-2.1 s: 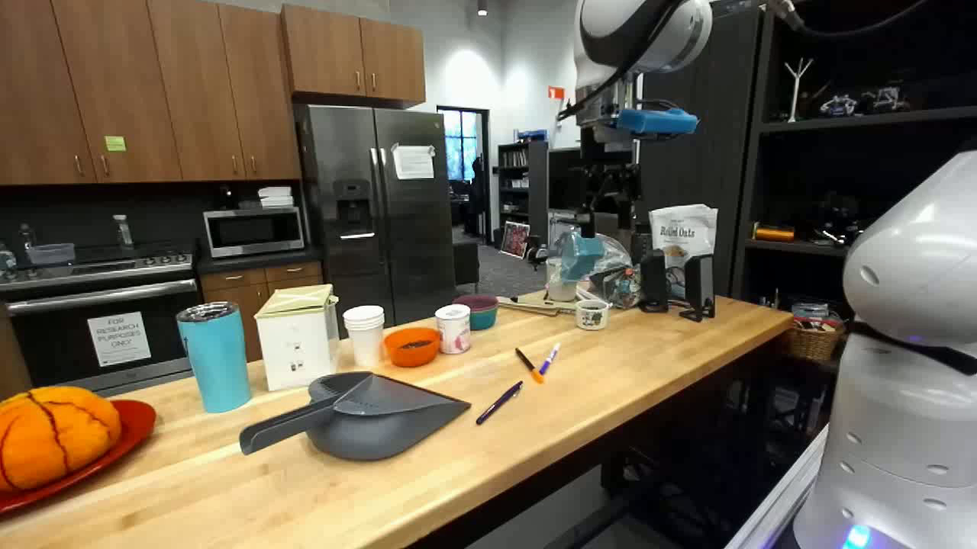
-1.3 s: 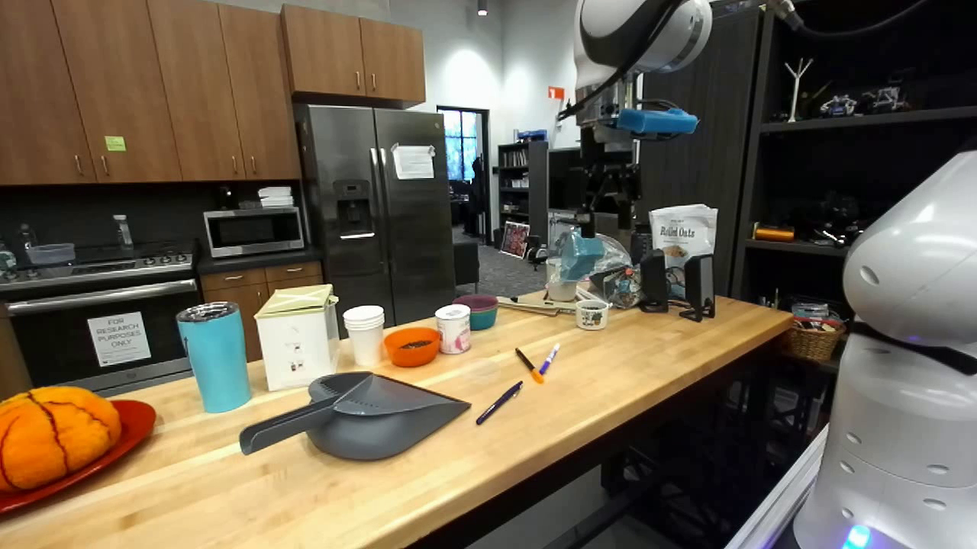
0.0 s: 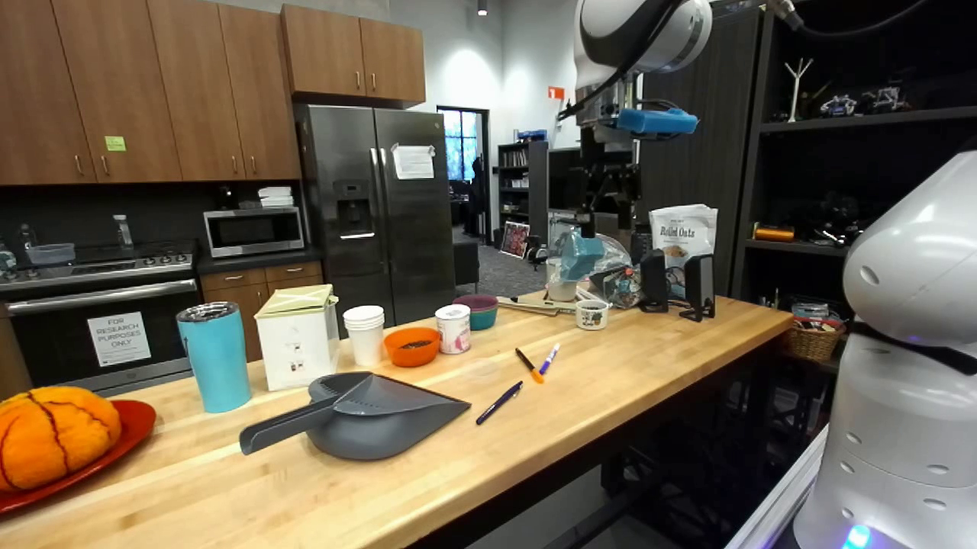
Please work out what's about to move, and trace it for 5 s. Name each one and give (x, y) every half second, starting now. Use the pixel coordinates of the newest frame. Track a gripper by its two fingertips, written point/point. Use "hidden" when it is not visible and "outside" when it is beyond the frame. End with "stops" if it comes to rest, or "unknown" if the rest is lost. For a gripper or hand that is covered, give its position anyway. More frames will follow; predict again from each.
gripper: (623, 232)/(589, 240) (622, 231)/(589, 239) (618, 226)/(589, 234) (626, 237)/(596, 244) (630, 261)/(592, 265) (626, 288)/(584, 288) (617, 298)/(576, 295) (610, 308)/(569, 303) (606, 316)/(565, 308) (610, 332)/(569, 326) (607, 330)/(566, 323)

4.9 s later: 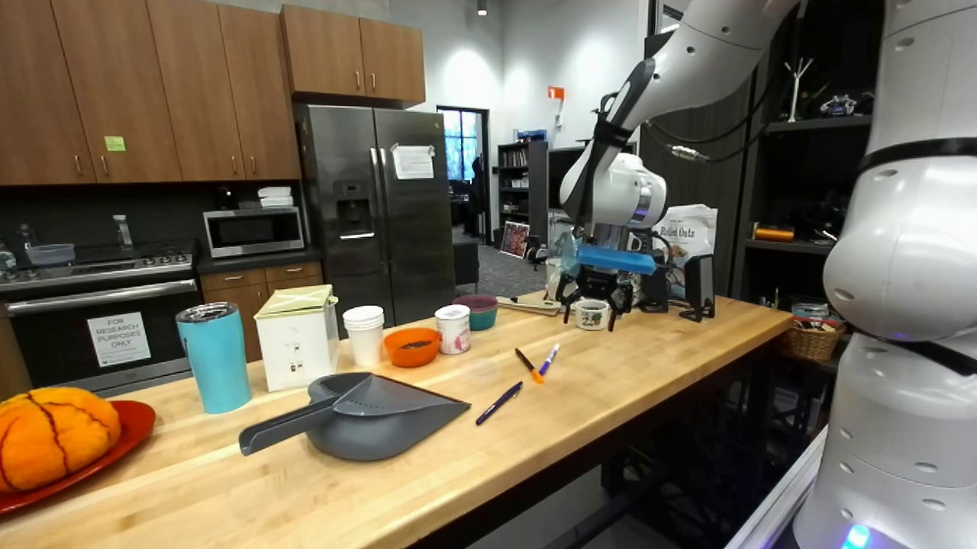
white marker with blue cap: (550, 358) (550, 358) (550, 358) (550, 358) (551, 359) (554, 359) (554, 360) (545, 359) (530, 349) (508, 345) (487, 349)
gripper: (608, 331)/(567, 324) (600, 332)/(560, 323) (586, 352)/(545, 343) (574, 361)/(535, 351) (569, 366)/(536, 358) (566, 365)/(549, 360) (557, 364)/(552, 362) (553, 365)/(548, 364) (533, 351)/(527, 350) (512, 347)/(506, 347) (489, 351)/(483, 352)

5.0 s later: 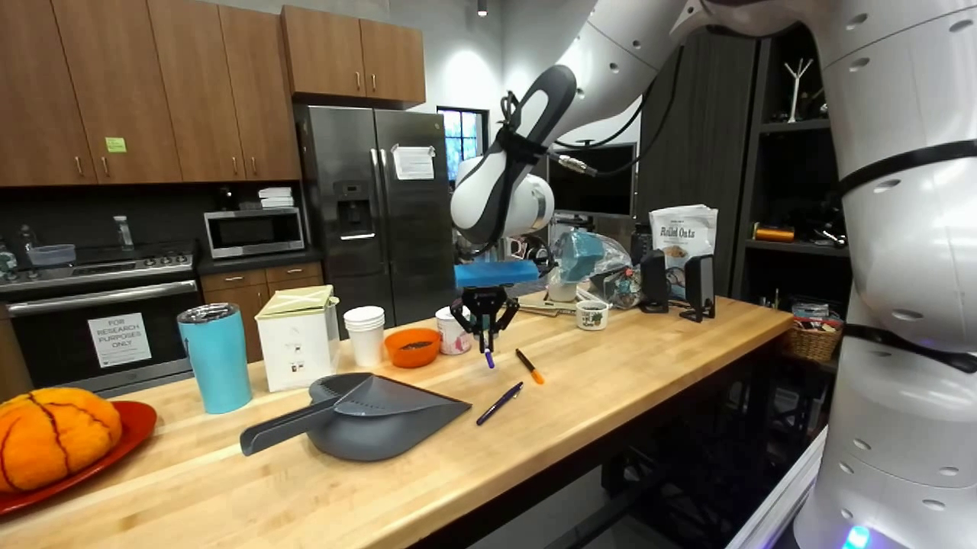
white marker with blue cap: (487, 349) (471, 360) (455, 371) (437, 380) (418, 388) (399, 395) (385, 406) hidden hidden hidden hidden
gripper: (489, 351)/(483, 352) (477, 364)/(471, 366) (457, 372)/(452, 375) (443, 372)/(438, 375) (423, 372)/(418, 374) (406, 395)/(401, 398) (396, 410)/(389, 414) (413, 399)/(387, 415) (426, 385)/(389, 408) (438, 360)/(400, 379) (485, 329)/(448, 342)

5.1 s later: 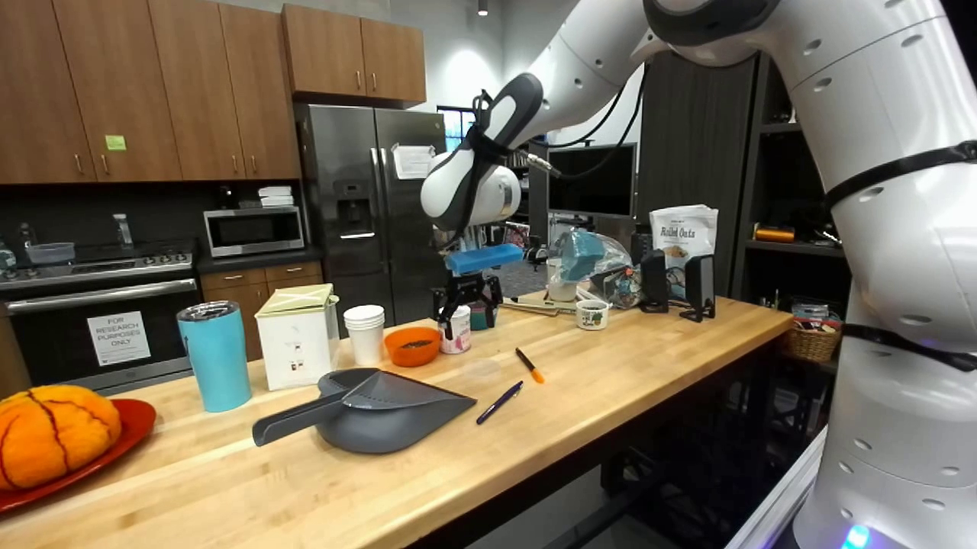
gripper: (491, 328)/(453, 339) (526, 325)/(487, 331) (550, 335)/(510, 340) (560, 342)/(520, 346) (564, 347)/(524, 352) (565, 351)/(525, 356) (564, 360)/(532, 364) (552, 364)/(543, 365) (550, 364)/(542, 365) (552, 350)/(525, 355) (555, 345)/(517, 352)

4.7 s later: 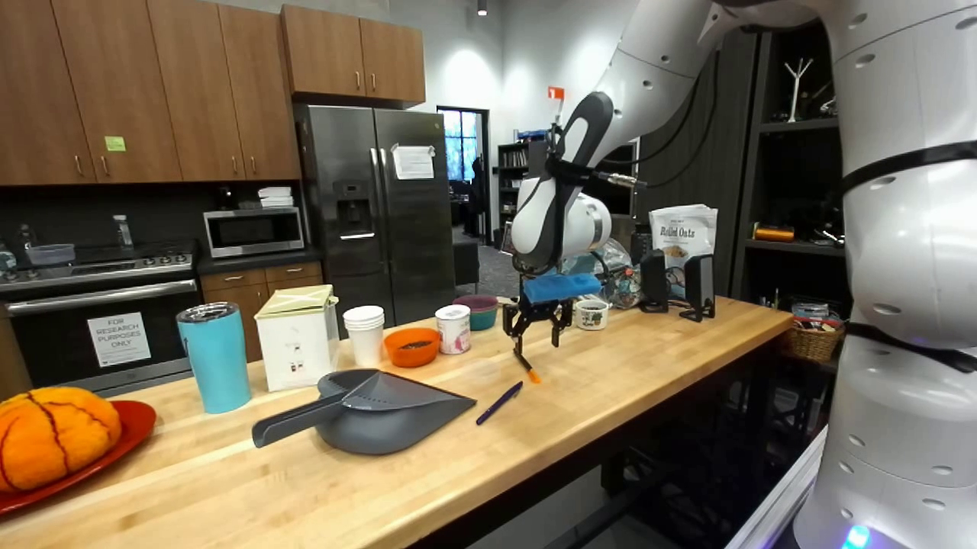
gripper: (553, 346)/(520, 353) (556, 347)/(518, 354) (561, 352)/(523, 360) (553, 362)/(533, 367) (544, 366)/(544, 366) (542, 356)/(533, 358) (544, 348)/(516, 354) (553, 348)/(516, 357) (558, 355)/(522, 364) stops

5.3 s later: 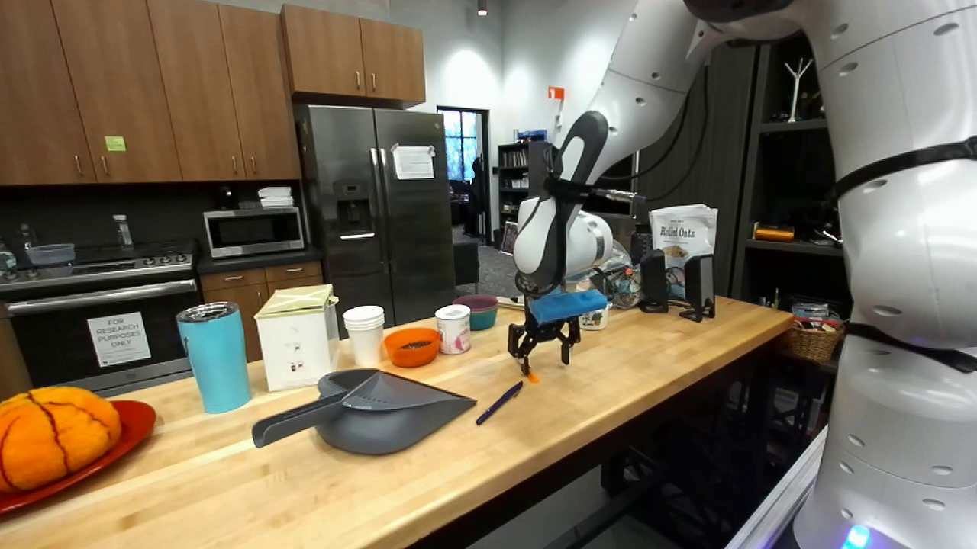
black marker with orange cap: (524, 364) (537, 364) (537, 364) (534, 358) (519, 349) (502, 353) (490, 361) (477, 366) (464, 370) (457, 376) (472, 381)
gripper: (564, 364)/(527, 374) (548, 370)/(529, 375) (541, 371)/(535, 372) (540, 366)/(534, 368) (524, 354)/(518, 357) (510, 360)/(505, 363) (500, 367)/(495, 371) (488, 372)/(484, 377) (475, 375)/(471, 379) (466, 382)/(462, 386) (489, 365)/(474, 382)

